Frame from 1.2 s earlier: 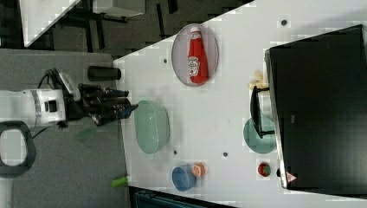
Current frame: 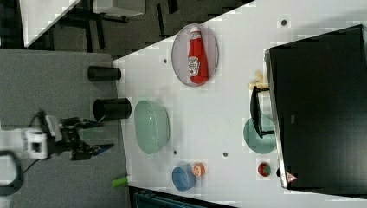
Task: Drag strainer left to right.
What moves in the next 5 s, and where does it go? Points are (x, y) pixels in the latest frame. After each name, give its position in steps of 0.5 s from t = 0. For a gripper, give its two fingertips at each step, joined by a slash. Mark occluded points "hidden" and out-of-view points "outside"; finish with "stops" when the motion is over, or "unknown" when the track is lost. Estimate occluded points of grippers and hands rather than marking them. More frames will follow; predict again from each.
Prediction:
green oval strainer: (152, 127) (152, 127) (152, 127) (153, 127) (158, 127) (162, 125) (170, 121) (182, 117) (197, 118) (212, 118) (216, 118)
black robot gripper: (104, 124)/(114, 145) (134, 137)/(138, 157) (141, 124)/(145, 145) (159, 119)/(162, 141) (169, 117)/(173, 138) (170, 112)/(175, 135) (177, 108)/(181, 132) (189, 105)/(191, 130) (208, 105)/(209, 131) (226, 105)/(228, 133) (216, 108)/(220, 135)

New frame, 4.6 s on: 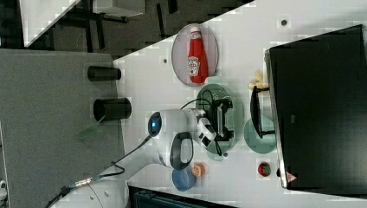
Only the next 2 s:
black robot gripper: (232, 105)/(233, 134) (210, 109)/(215, 135) (189, 113)/(198, 137) (138, 124)/(152, 149) (97, 134)/(115, 160)

